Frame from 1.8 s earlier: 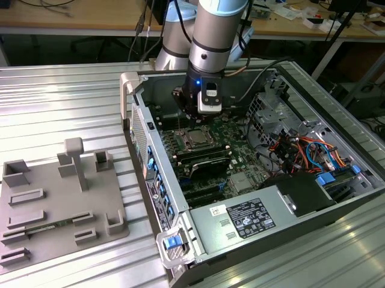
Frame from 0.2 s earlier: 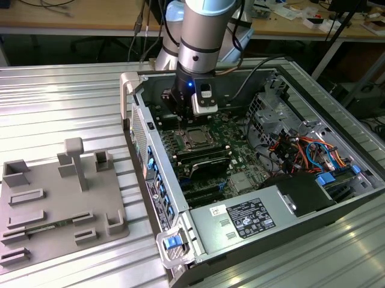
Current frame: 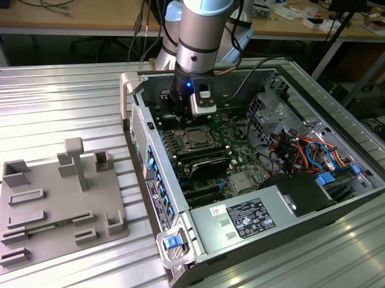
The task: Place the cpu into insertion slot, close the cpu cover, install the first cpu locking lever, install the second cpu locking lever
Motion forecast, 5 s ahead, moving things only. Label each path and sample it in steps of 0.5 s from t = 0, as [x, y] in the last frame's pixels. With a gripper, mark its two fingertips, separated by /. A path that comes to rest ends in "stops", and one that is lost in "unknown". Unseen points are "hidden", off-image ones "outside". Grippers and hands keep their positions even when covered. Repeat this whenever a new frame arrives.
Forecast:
gripper: [185, 126]/[185, 125] [183, 126]/[183, 125] [181, 124]/[181, 124] [181, 124]/[181, 124] [180, 123]/[180, 123] [179, 123]/[179, 123] [178, 122]/[178, 122] [178, 121]/[177, 121] [179, 120]/[178, 120] [177, 120]/[176, 120] [176, 120]/[175, 120]

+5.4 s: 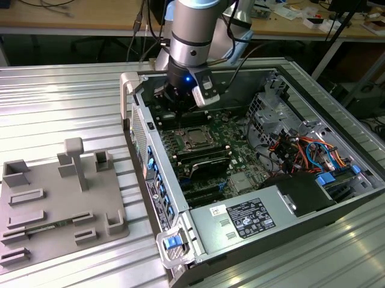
first metal CPU locking lever: [180, 120] [186, 121] [190, 122] stops
second metal CPU locking lever: [211, 136] [211, 136] [211, 136] [211, 136] [204, 142] stops
gripper: [180, 119]/[179, 119] [185, 118]/[185, 118] [187, 118]/[186, 118] [190, 118]/[189, 118] [190, 118]/[189, 118] [190, 118]/[189, 118] [190, 118]/[190, 118] stops

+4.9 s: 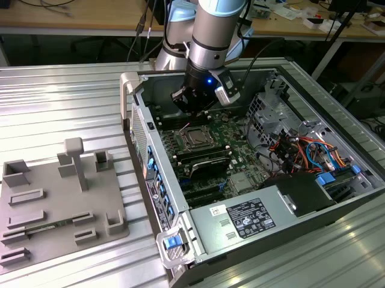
gripper: [193, 118]/[193, 118] [193, 118]/[193, 118] [194, 118]/[194, 118] [197, 118]/[197, 118] [198, 119]/[198, 119] [199, 120]/[199, 120] stops

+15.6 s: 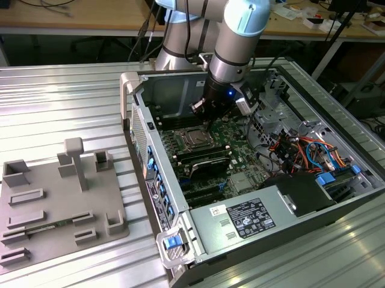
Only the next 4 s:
gripper: [208, 125]/[208, 125] [209, 124]/[209, 124] [209, 124]/[209, 124] [211, 126]/[211, 126] [212, 129]/[212, 129] [214, 129]/[214, 129] [214, 130]/[214, 130] [215, 132]/[215, 132] [216, 133]/[216, 133]

